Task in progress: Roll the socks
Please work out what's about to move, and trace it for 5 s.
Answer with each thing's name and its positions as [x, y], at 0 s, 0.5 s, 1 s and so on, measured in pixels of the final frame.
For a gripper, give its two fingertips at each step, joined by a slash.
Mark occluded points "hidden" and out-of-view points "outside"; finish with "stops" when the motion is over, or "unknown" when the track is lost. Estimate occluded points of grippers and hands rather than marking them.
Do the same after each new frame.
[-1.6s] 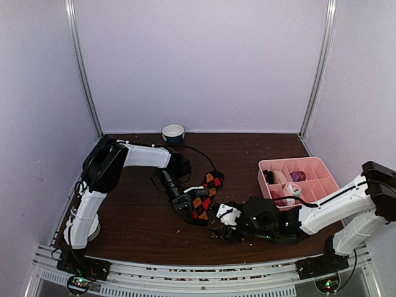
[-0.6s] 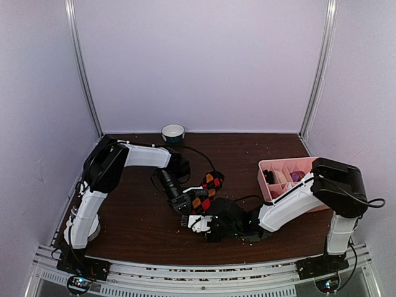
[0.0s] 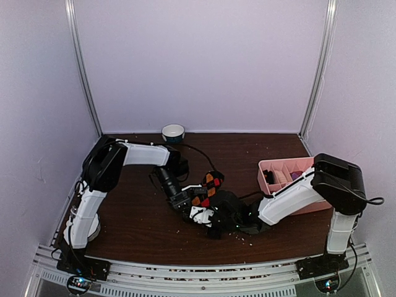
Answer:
robot's left gripper: [187, 220]/[189, 220] [176, 199]/[176, 209] [187, 216]/[184, 226] [188, 216]/[184, 224] [191, 216]/[187, 225] [191, 218]/[187, 227] [191, 214]/[186, 224] [192, 217]/[187, 226] [194, 216]/[191, 223] [192, 216]/[188, 226] [192, 216]/[188, 226]

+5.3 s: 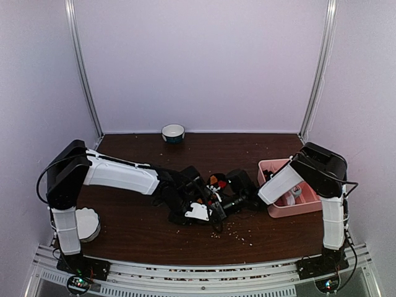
robot's left gripper: [192, 219]/[191, 221] [190, 220]/[190, 221] [185, 225]/[185, 226] [187, 225]/[186, 225] stops
robot's right gripper: [199, 221]/[199, 221] [210, 220]/[214, 217] [223, 206]/[239, 197] [224, 207]/[242, 193] [243, 205]/[258, 194] [202, 238]/[207, 221] [192, 233]/[194, 223] [194, 230]/[197, 220] [195, 228]/[195, 226] [198, 228]/[200, 223] [200, 230]/[202, 220]

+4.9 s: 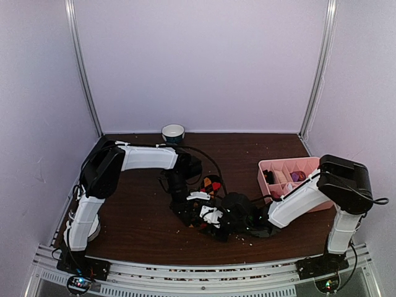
black, red and orange argyle socks: [205, 202] [204, 202] [204, 201] [205, 201] [205, 200] [205, 199] [205, 199] [204, 201] [201, 205] [198, 209] [198, 210]
robot's left gripper: [188, 225]/[188, 225] [188, 225]/[188, 226] [188, 224]/[188, 225] [186, 216]/[185, 222] [185, 210]/[181, 219] [193, 212]/[190, 221] [192, 215]/[190, 220] [189, 219]/[189, 220] [178, 228]/[178, 229] [184, 233]/[184, 233] [184, 232]/[184, 232]
robot's right gripper: [200, 230]/[203, 221] [196, 226]/[198, 216] [198, 226]/[200, 218] [200, 222]/[200, 222] [200, 221]/[201, 221] [200, 220]/[200, 220] [200, 220]/[200, 219] [214, 221]/[217, 217] [220, 214]/[235, 195] [223, 237]/[234, 215] [193, 240]/[196, 224]

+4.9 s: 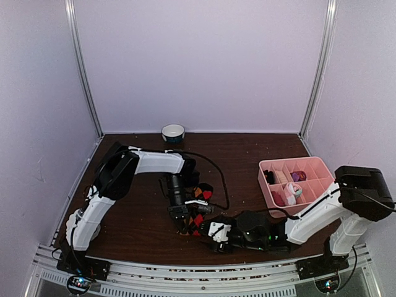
robot's left gripper: [184, 233]/[184, 234] [184, 233]/[183, 233] [184, 229]/[183, 231] [179, 181]/[180, 200] [176, 194]/[172, 218] [191, 212]/[186, 226] [192, 219]/[187, 231] [195, 219]/[191, 228] [193, 220]/[192, 222] [185, 226]/[184, 228] [186, 223]/[186, 225]
robot's right gripper: [201, 241]/[206, 222] [190, 237]/[191, 227] [192, 231]/[192, 230] [197, 229]/[197, 229] [199, 228]/[199, 227] [199, 227]/[199, 226] [199, 225]/[199, 225] [199, 225]/[199, 225] [208, 222]/[210, 218] [221, 231]/[231, 214] [218, 220]/[230, 207]

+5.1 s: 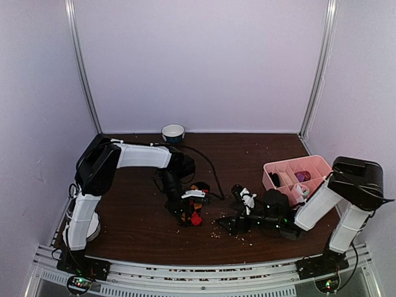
robot's left gripper: [186, 224]/[185, 225] [184, 225]/[184, 226] [183, 226]/[182, 227] [181, 227]/[181, 228] [179, 220]/[177, 229] [156, 174]/[162, 191] [179, 204]/[172, 224] [183, 214]/[178, 227] [182, 218]/[182, 220] [178, 220]/[178, 221] [178, 222]/[178, 223]
robot's right gripper: [216, 221]/[229, 206] [215, 222]/[231, 202] [189, 229]/[192, 215] [187, 229]/[188, 225] [188, 230]/[188, 227] [190, 228]/[191, 227] [188, 223]/[189, 222] [189, 224]/[190, 223] [191, 223]/[192, 222] [211, 220]/[220, 212] [220, 210]/[238, 195]

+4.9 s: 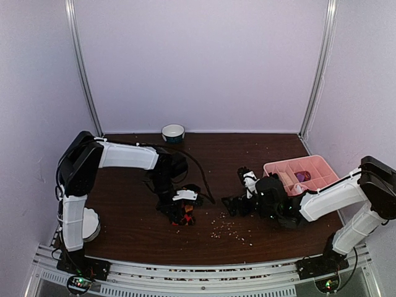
black, red and orange argyle socks: [187, 206] [186, 206] [186, 206] [185, 206] [184, 207] [184, 213] [186, 218] [184, 218] stops
robot's left gripper: [178, 222]/[178, 223] [178, 222]/[178, 223] [177, 223]/[177, 224] [176, 218]/[175, 225] [175, 193]/[173, 213] [183, 185]/[185, 204] [186, 185]/[187, 205] [190, 184]/[192, 204] [187, 158]/[192, 179] [163, 164]/[169, 184] [177, 211]/[173, 225]
robot's right gripper: [221, 201]/[242, 191] [199, 238]/[204, 221] [184, 228]/[184, 217] [184, 223]/[184, 221] [187, 224]/[187, 222] [188, 228]/[189, 227] [187, 239]/[188, 237] [186, 233]/[186, 231] [186, 230]/[187, 229] [187, 228]/[188, 228] [188, 227]/[189, 227]

